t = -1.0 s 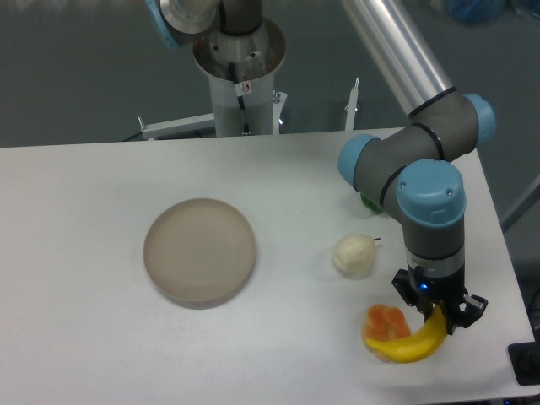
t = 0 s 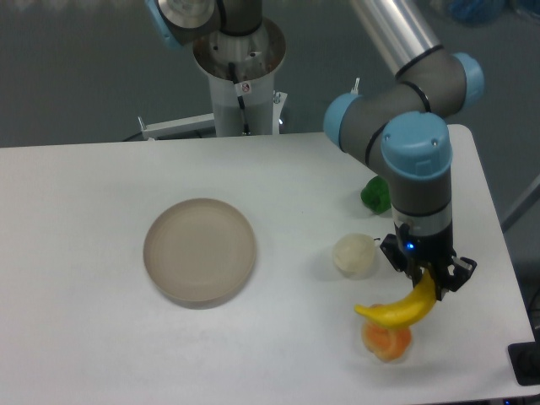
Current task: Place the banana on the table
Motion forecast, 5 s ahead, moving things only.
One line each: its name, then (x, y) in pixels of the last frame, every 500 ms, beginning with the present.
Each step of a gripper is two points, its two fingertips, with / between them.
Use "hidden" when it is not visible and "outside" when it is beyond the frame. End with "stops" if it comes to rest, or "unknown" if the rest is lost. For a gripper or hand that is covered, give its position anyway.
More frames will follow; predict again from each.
yellow banana: (414, 300) (378, 253) (359, 227) (380, 250) (362, 298) (324, 315) (310, 315) (297, 316) (292, 315) (289, 312) (288, 311)
gripper: (440, 297)/(419, 289) (404, 256)/(385, 247) (379, 229)/(362, 220) (404, 252)/(387, 242) (383, 296)/(365, 288) (343, 322)/(328, 310) (325, 325)/(309, 314) (316, 317)/(300, 308) (308, 315)/(292, 305) (307, 311)/(290, 301) (323, 317)/(287, 296)

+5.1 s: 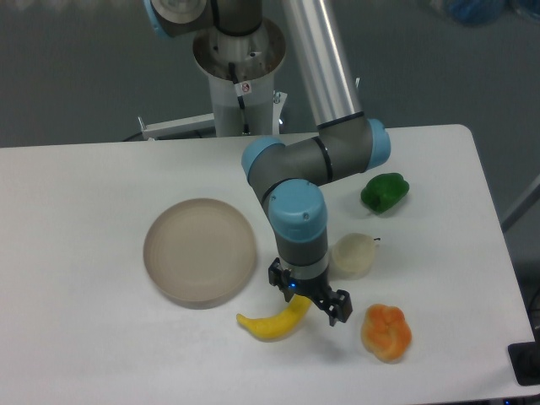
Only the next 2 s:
gripper: (329, 318)/(289, 297) (406, 325)/(357, 307) (468, 314)/(417, 294) (491, 335)/(438, 312) (476, 342)/(424, 320)

